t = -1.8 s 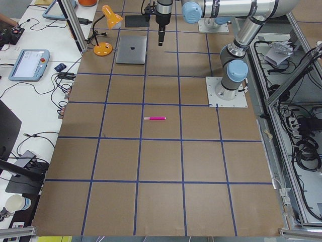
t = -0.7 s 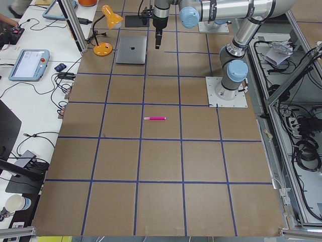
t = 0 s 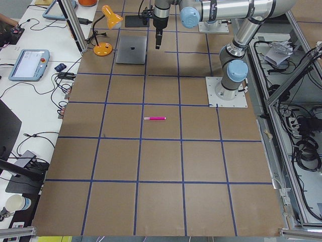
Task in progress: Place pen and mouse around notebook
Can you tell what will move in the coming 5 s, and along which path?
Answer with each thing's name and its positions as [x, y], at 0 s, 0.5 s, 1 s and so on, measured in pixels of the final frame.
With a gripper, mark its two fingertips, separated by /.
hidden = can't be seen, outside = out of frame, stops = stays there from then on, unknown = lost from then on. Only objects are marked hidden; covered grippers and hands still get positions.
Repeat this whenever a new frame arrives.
pink pen: [155, 118] [155, 118] [155, 118] [155, 118] [155, 118] [155, 118] [155, 118] [155, 118] [155, 118] [154, 117] [152, 112]
white computer mouse: hidden hidden [162, 5] [162, 5] [162, 5] hidden hidden hidden hidden [136, 15] [136, 17]
robot's left gripper: [157, 49]/[158, 39] [158, 55]/[158, 45] [160, 74]/[159, 63] [165, 97]/[162, 85] [165, 113]/[162, 101] [161, 120]/[160, 108] [157, 122]/[155, 110] [156, 122]/[155, 114] [156, 121]/[156, 117] [156, 120]/[156, 118] [155, 118]/[154, 116]
robot's right gripper: outside outside [161, 4]/outside [162, 7]/[163, 2] [162, 8]/[163, 3] [162, 7]/[163, 4] [157, 1]/outside outside [137, 11]/[137, 7] [137, 21]/[137, 17] [138, 24]/[138, 20]

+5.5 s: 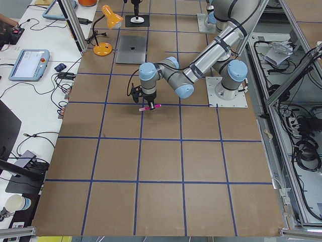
pink pen: [150, 107] [149, 85] [150, 66] [154, 58] [156, 54] [157, 51] stops
robot's left gripper: [151, 107]/[150, 105] [148, 84]/[147, 82] [153, 67]/[151, 66] [157, 58]/[155, 57] [159, 53]/[157, 52] [159, 50]/[157, 49] [159, 50]/[157, 50] [160, 49]/[152, 47] [155, 55]/[146, 48] [152, 60]/[146, 52] [151, 65]/[149, 55]
robot's right gripper: [138, 18]/[138, 12] [140, 5]/outside outside outside stops

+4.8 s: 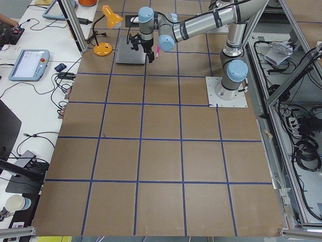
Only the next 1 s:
robot's left gripper: [150, 64]/[146, 54] [155, 60]/[153, 49] [159, 48]/[158, 38]

